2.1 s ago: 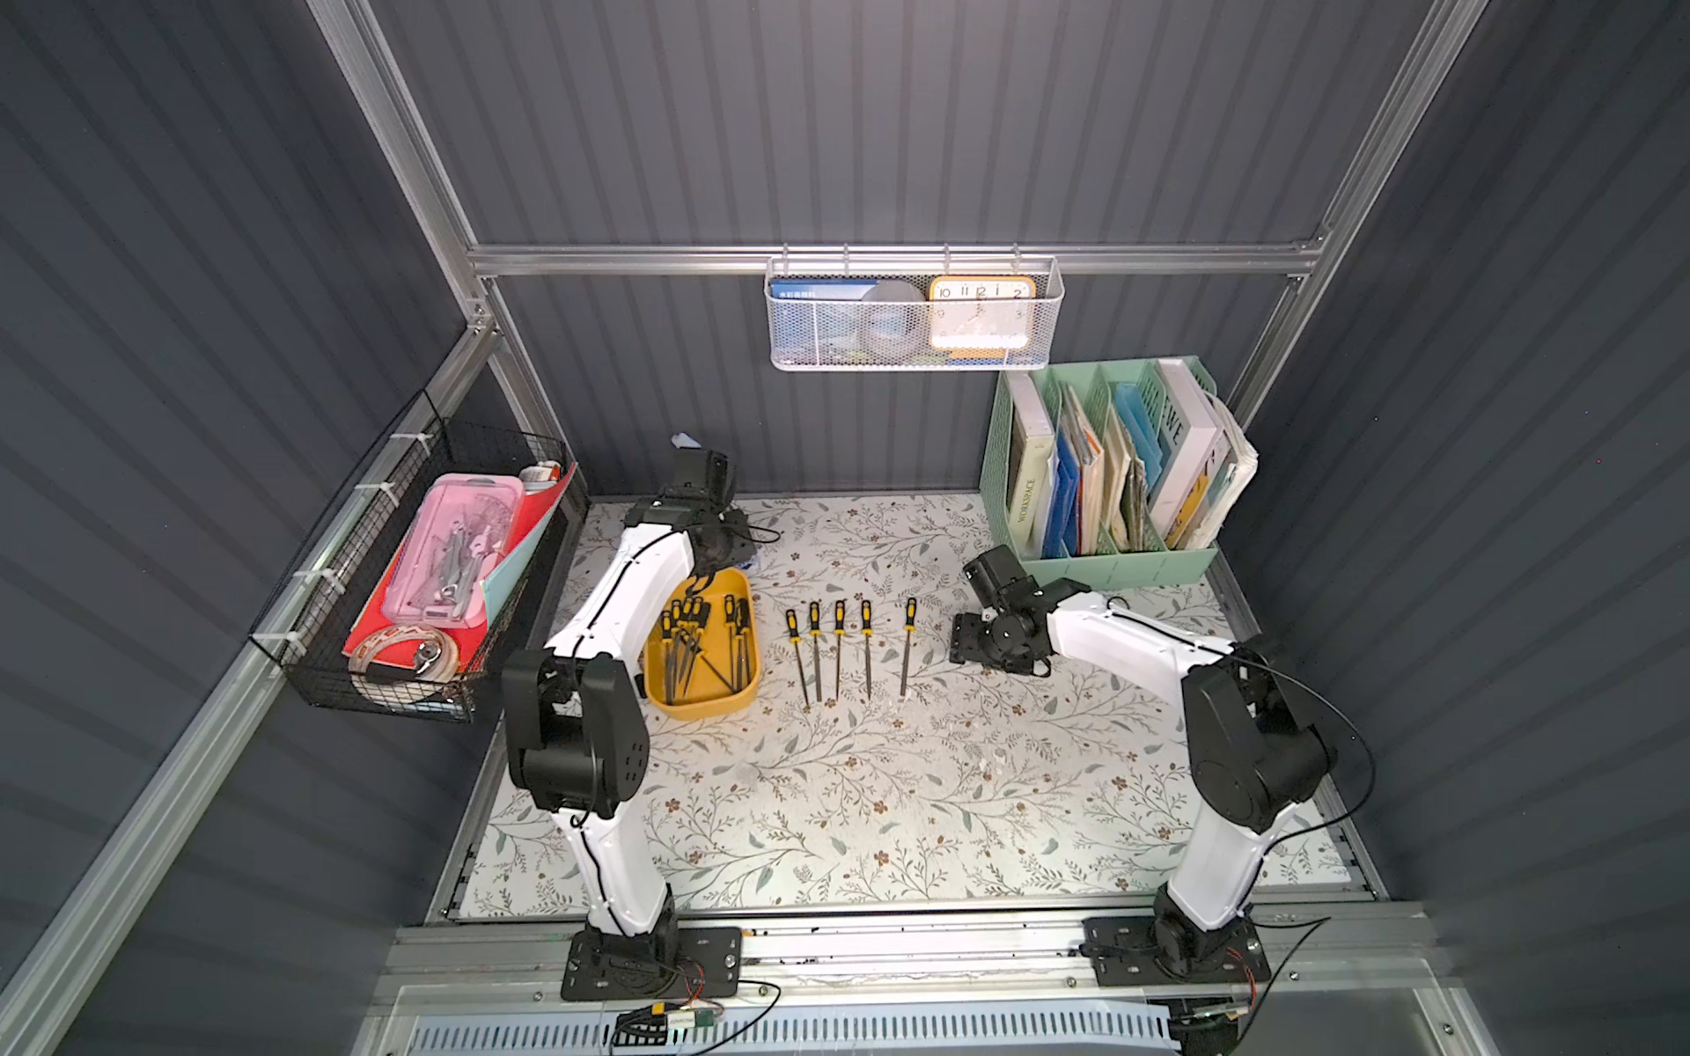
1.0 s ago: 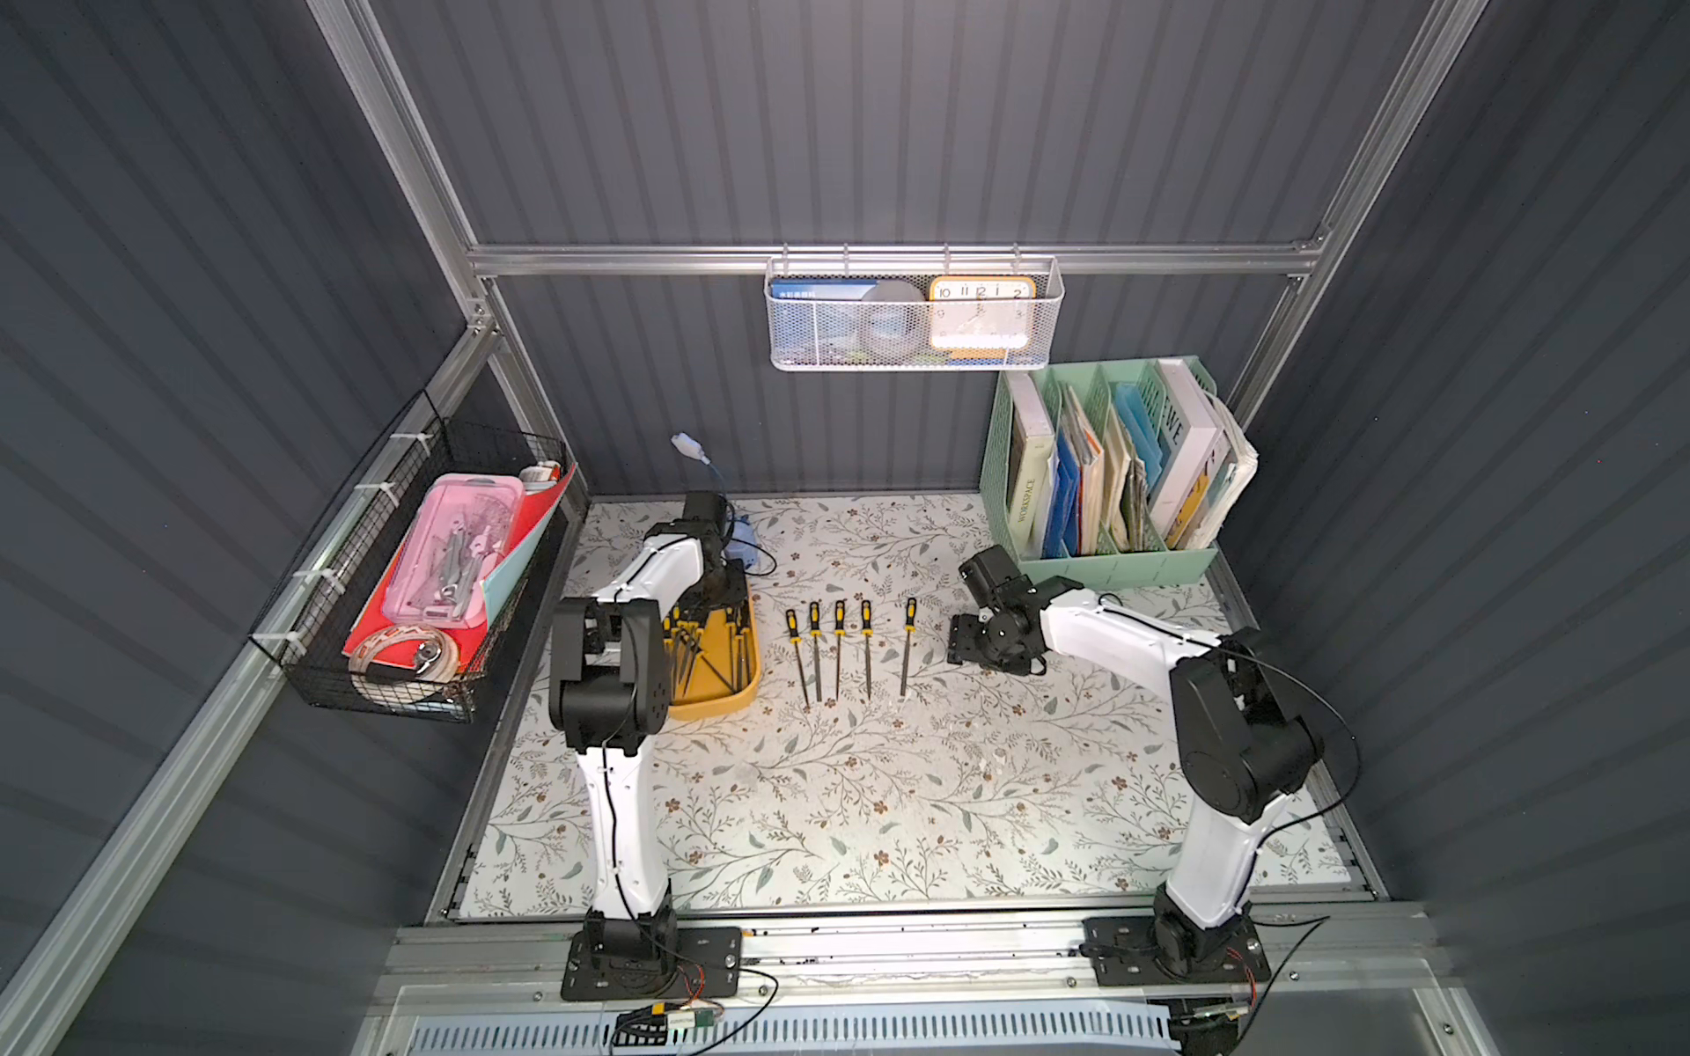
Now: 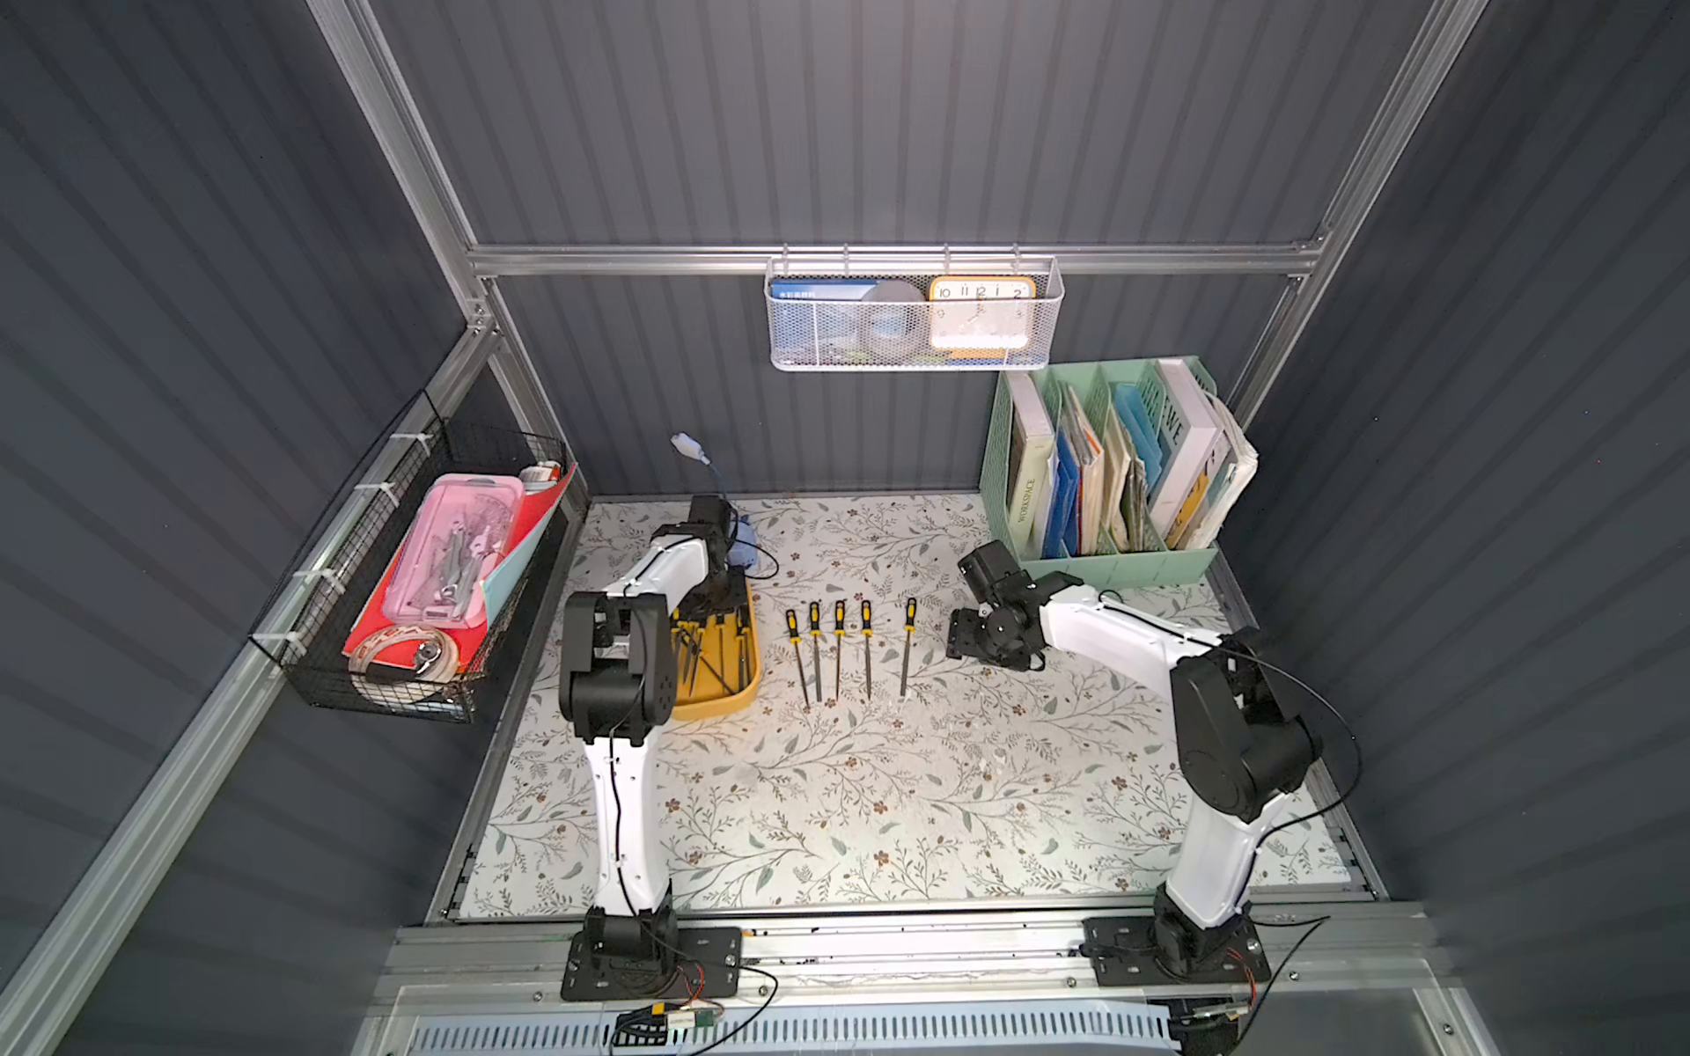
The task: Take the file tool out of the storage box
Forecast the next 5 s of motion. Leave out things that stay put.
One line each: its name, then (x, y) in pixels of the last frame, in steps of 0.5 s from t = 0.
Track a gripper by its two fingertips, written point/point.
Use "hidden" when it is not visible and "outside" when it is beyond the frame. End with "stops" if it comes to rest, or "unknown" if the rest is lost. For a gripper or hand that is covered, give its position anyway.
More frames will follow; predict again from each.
file with black-and-yellow handle: (731, 642) (808, 624) (885, 606) (922, 625) (930, 638) stops
robot's left gripper: (719, 609)/(725, 608) (720, 554)/(728, 552) (878, 552)/(885, 551) (930, 593)/(937, 592) (928, 596)/(943, 595) (868, 565)/(888, 562) (727, 588)/(741, 583) (699, 613)/(713, 609) stops

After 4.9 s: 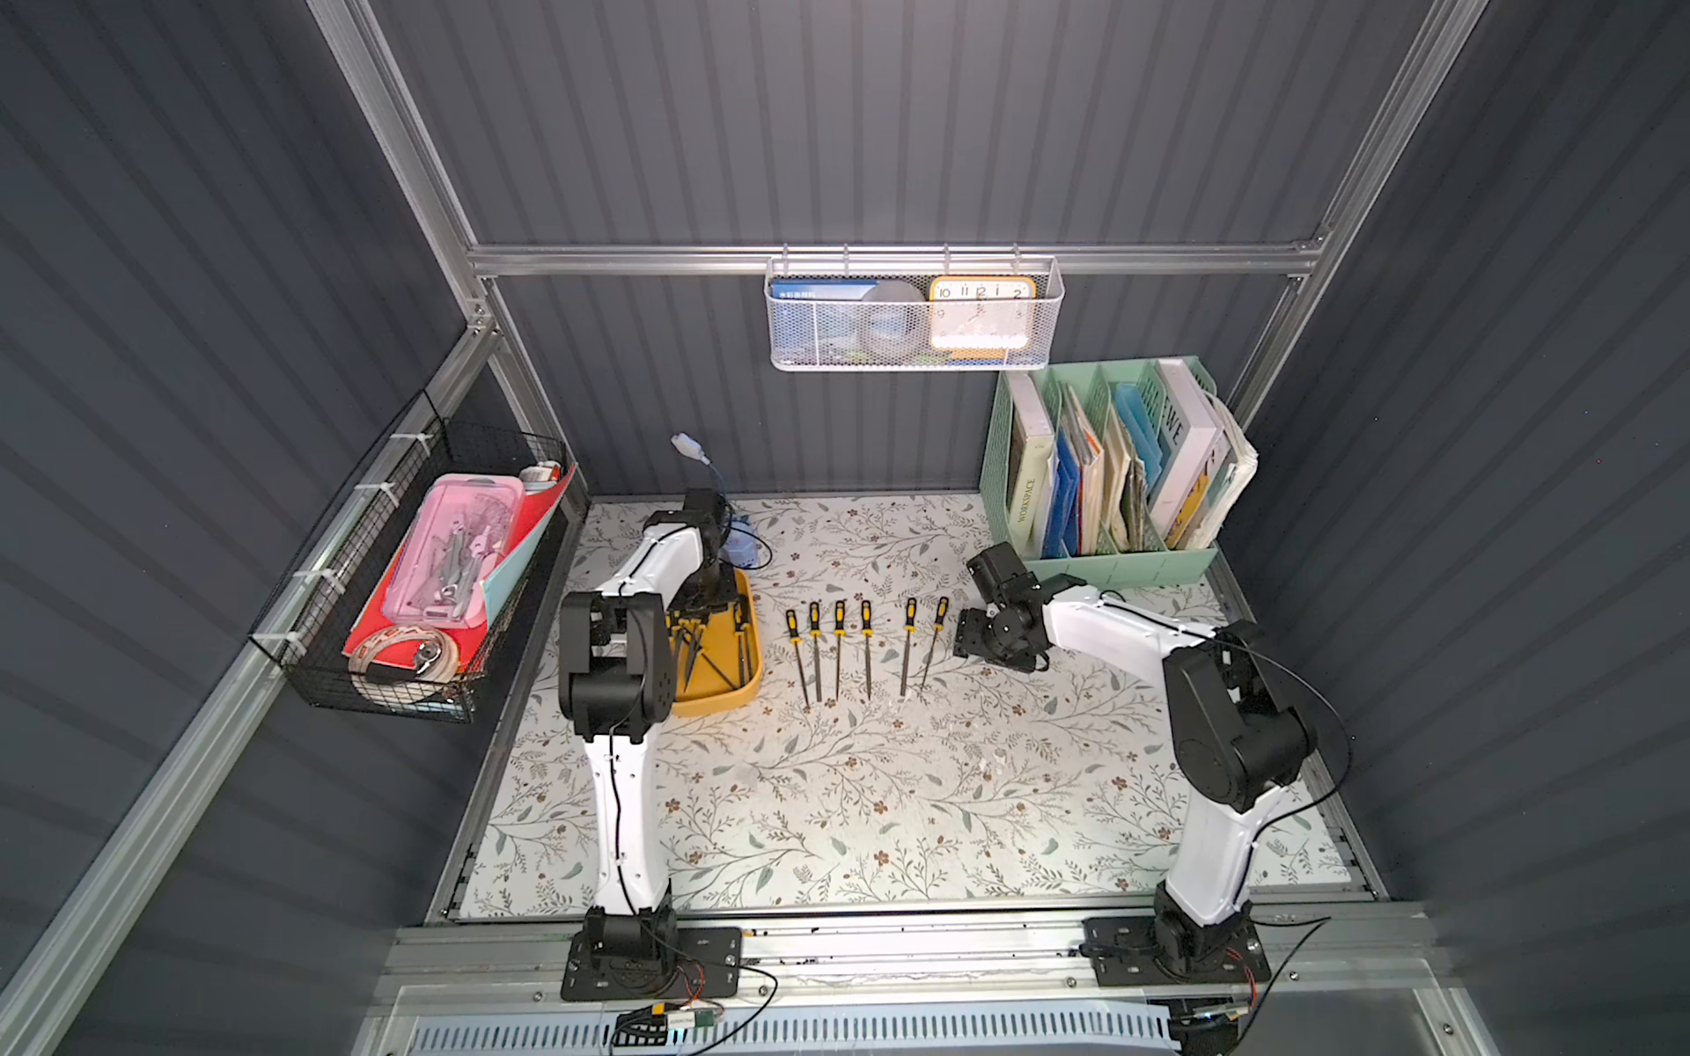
file with black-and-yellow handle: (694, 642) (696, 642) (700, 584) (782, 531) (839, 522) (846, 526) (869, 547) (915, 596) (961, 644) stops
robot's left gripper: (702, 614)/(714, 612) (716, 619)/(724, 618) (713, 570)/(720, 568) (786, 474)/(792, 473) (835, 466)/(841, 465) (852, 476)/(857, 474) (826, 482)/(872, 471) (768, 480)/(826, 470) (747, 487)/(808, 478) (744, 498)/(805, 489) (722, 516)/(774, 505)
robot's right gripper: (959, 647)/(1001, 655) (959, 647)/(1001, 655) (953, 637)/(995, 645) (885, 532)/(913, 540) (838, 532)/(863, 538) (843, 521)/(843, 521) (896, 568)/(897, 568) (970, 626)/(970, 626) (961, 643)/(961, 643) (958, 649)/(964, 650) (960, 633)/(980, 637)

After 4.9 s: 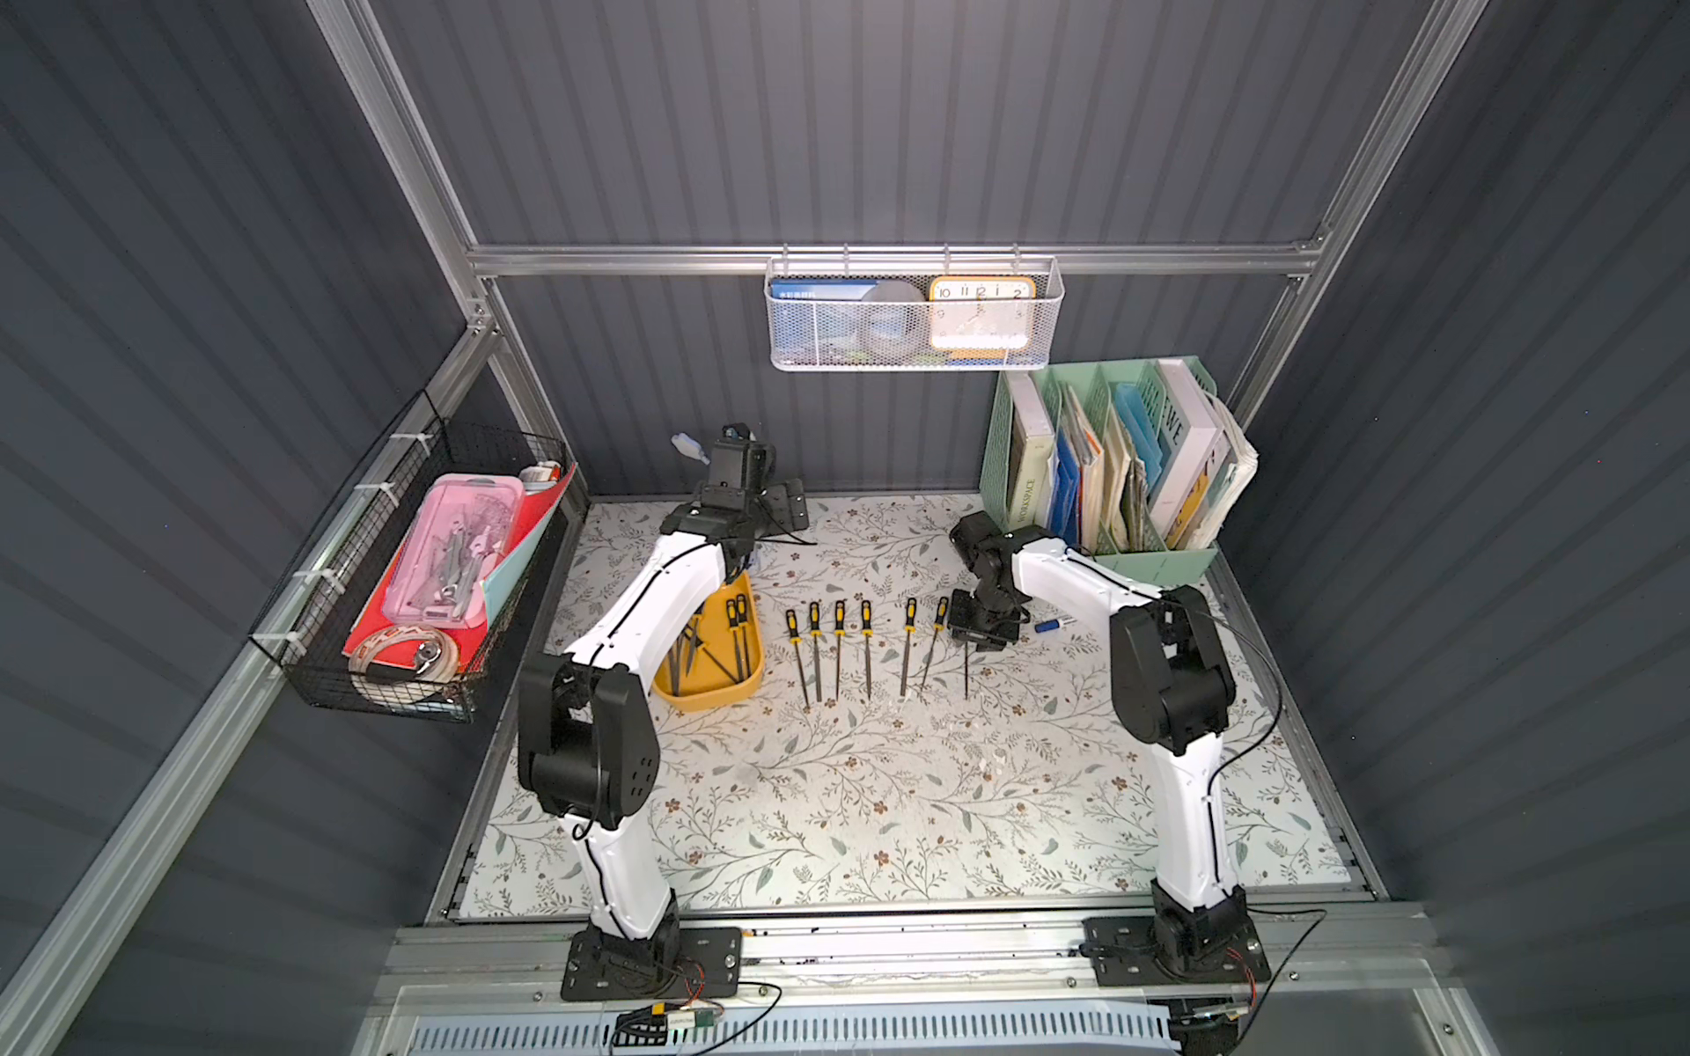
file with black-and-yellow handle: (734, 636) (734, 636) (734, 636) (734, 636) (734, 636) (733, 636) (725, 610) (778, 569) (860, 589) (892, 632) (890, 642)
robot's left gripper: (737, 509)/(794, 499) (712, 572)/(745, 563) (694, 587)/(723, 581) (693, 597)/(721, 592) (698, 604)/(723, 600) (694, 608)/(717, 604) (701, 591)/(706, 591) (770, 534)/(775, 533) (887, 558)/(892, 558) (899, 599)/(904, 599) (896, 617)/(902, 617)
robot's right gripper: (957, 643)/(975, 647) (969, 587)/(991, 593) (972, 610)/(994, 616) (972, 612)/(995, 618) (972, 613)/(995, 618) (972, 613)/(995, 619) (972, 614)/(995, 619) (973, 623)/(997, 629) (1012, 610)/(1036, 618) stops

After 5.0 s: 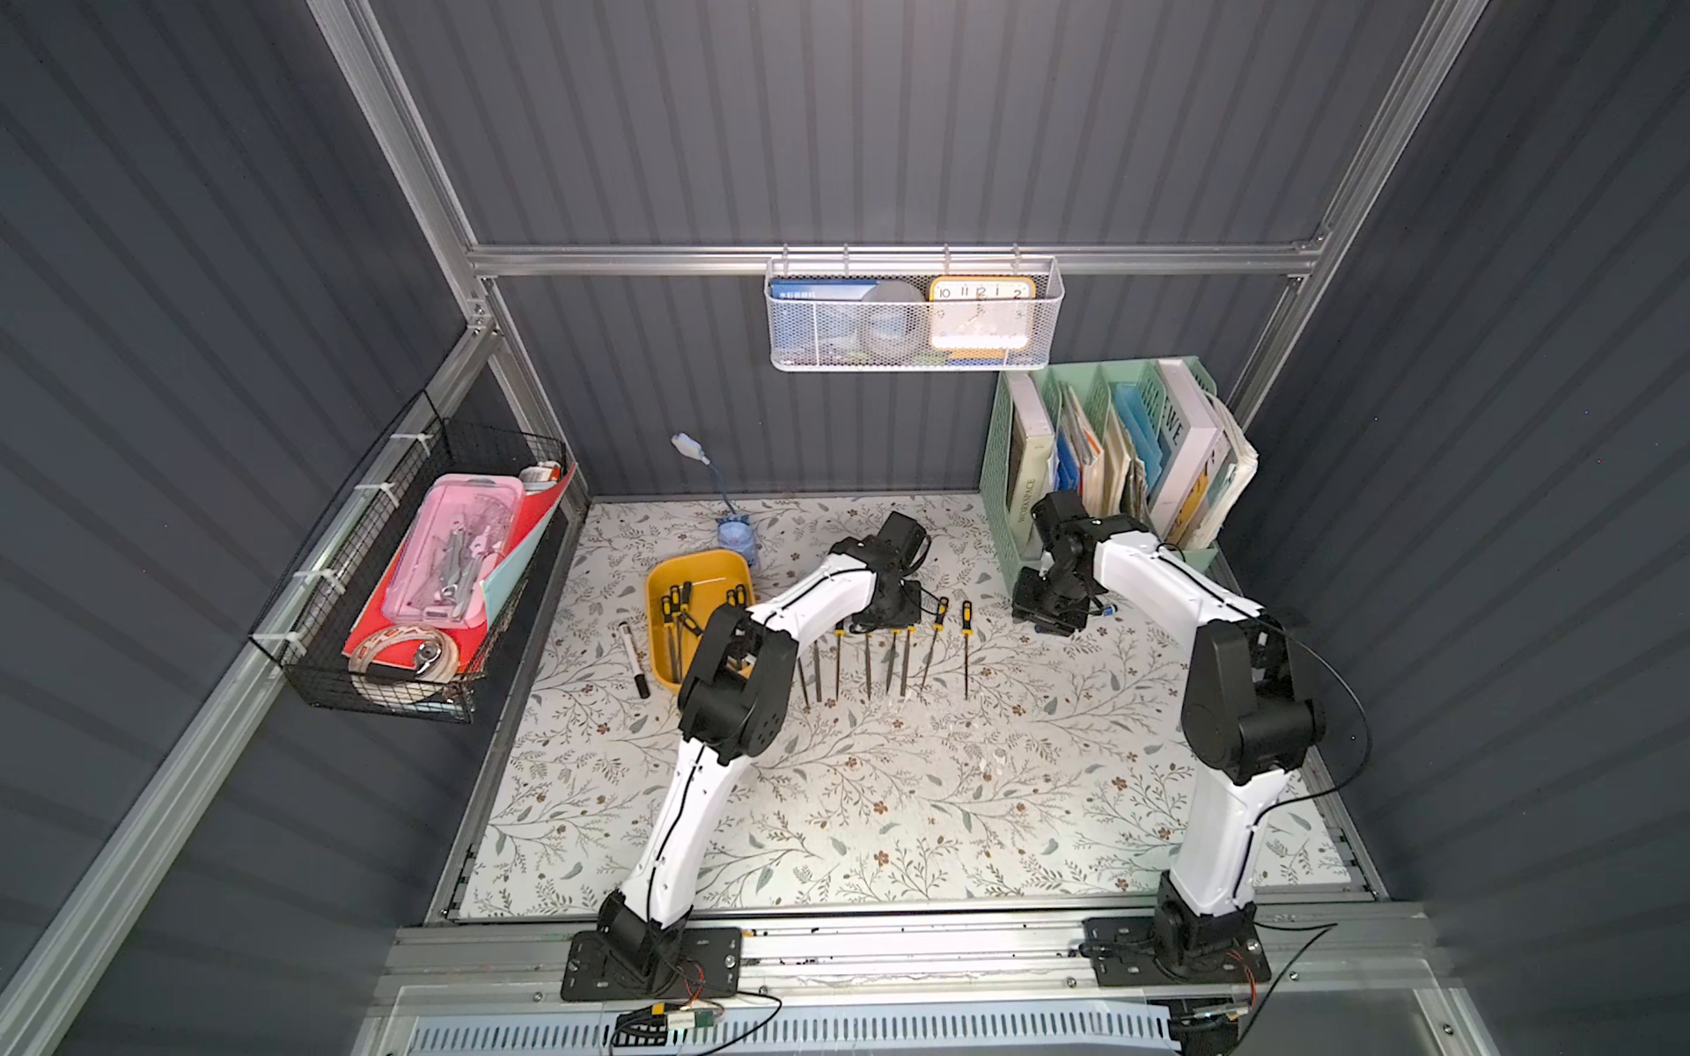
file with black-and-yellow handle: (737, 626) (737, 626) (737, 626) (737, 626) (737, 626) (737, 626) (733, 624) (724, 599) (780, 625) (823, 688) (830, 748)
robot's left gripper: (896, 617)/(902, 617) (888, 618)/(900, 617) (887, 599)/(907, 599) (753, 549)/(772, 543) (714, 597)/(731, 592) (722, 606)/(739, 602) (720, 611)/(731, 609) (719, 598)/(723, 597) (786, 557)/(791, 556) (831, 681)/(836, 679) (822, 724)/(827, 722)
robot's right gripper: (1014, 620)/(1038, 628) (1012, 620)/(1036, 628) (1011, 622)/(1035, 629) (995, 619)/(1019, 626) (984, 627)/(1008, 634) (985, 628)/(1009, 635) (986, 628)/(1010, 635) (986, 628)/(1010, 635) (979, 626)/(1003, 633) (988, 643)/(1013, 648) (986, 656)/(1011, 662)

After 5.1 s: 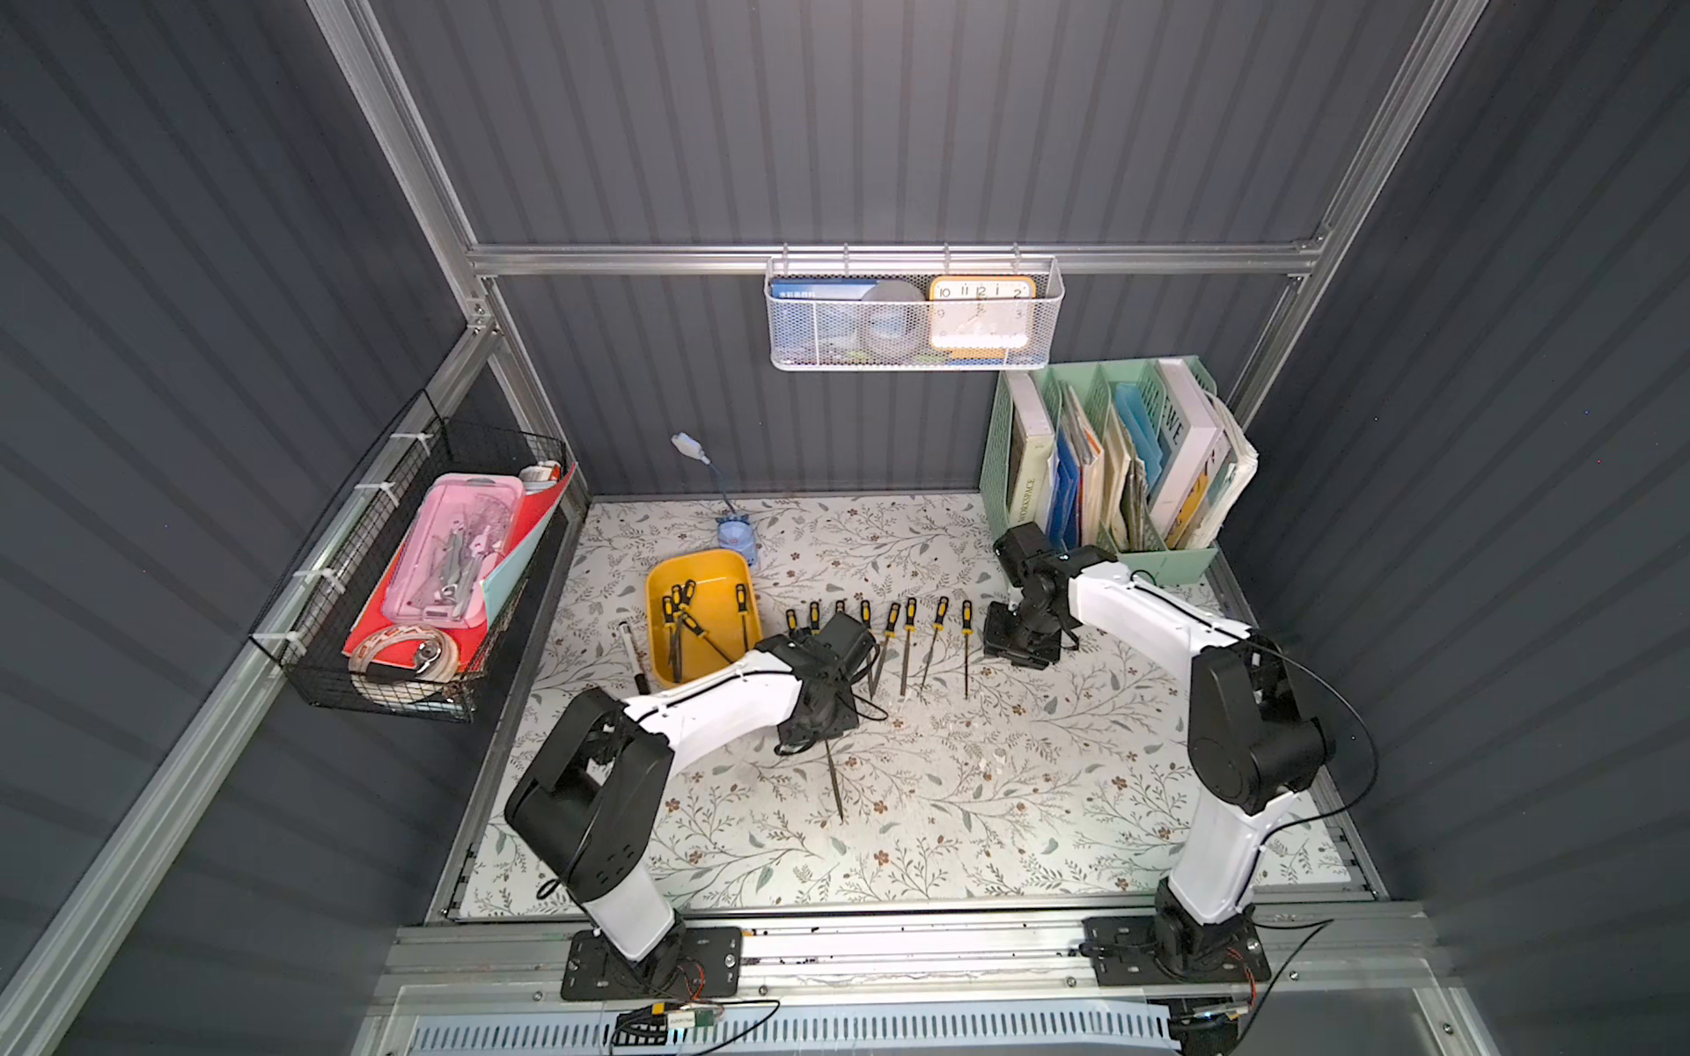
robot's left gripper: (822, 726)/(827, 724) (826, 725)/(833, 723) (819, 701)/(850, 695) (686, 582)/(712, 570) (679, 612)/(704, 603) (682, 619)/(702, 612) (689, 616)/(701, 612) (691, 603)/(697, 601) (678, 561)/(693, 557) (677, 587)/(697, 584) (678, 587)/(696, 584)
robot's right gripper: (985, 655)/(1010, 661) (985, 655)/(1010, 661) (986, 653)/(1011, 660) (976, 637)/(1001, 644) stops

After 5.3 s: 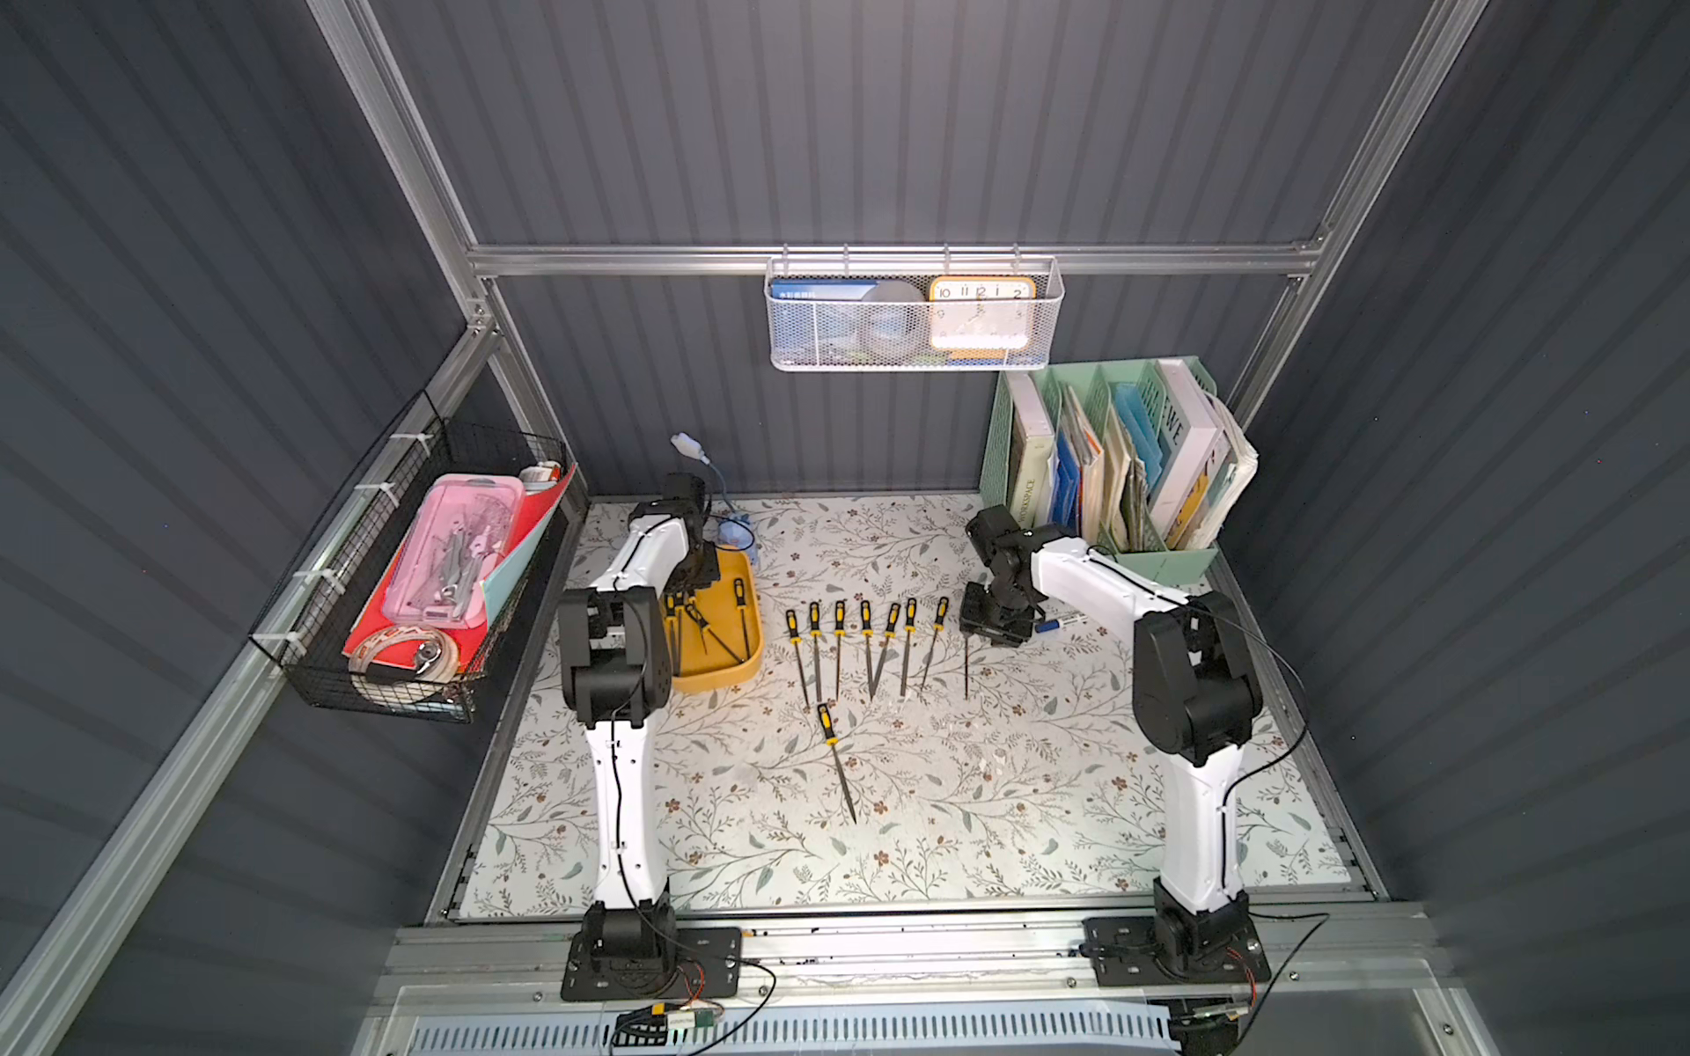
file with black-and-yellow handle: (679, 626) (679, 626) (684, 612) (717, 559) (786, 538) (800, 536) (800, 538) (835, 573) (879, 702) (876, 734) (871, 755)
robot's left gripper: (682, 587)/(697, 584) (692, 594)/(703, 593) (694, 582)/(698, 582) (760, 517)/(764, 515) (793, 499)/(797, 498) (796, 498)/(800, 496) (802, 502)/(806, 500) (782, 507)/(819, 497) (724, 529)/(775, 515) (714, 554)/(767, 539) (702, 579)/(753, 562)
robot's right gripper: (965, 635)/(990, 642) (965, 635)/(990, 642) (964, 635)/(990, 641) (921, 607)/(948, 618) (830, 555)/(851, 567) (794, 533)/(814, 542) (793, 533)/(796, 534) (828, 568)/(829, 568) (876, 695)/(877, 695) (871, 739)/(872, 738) (860, 751)/(867, 750)

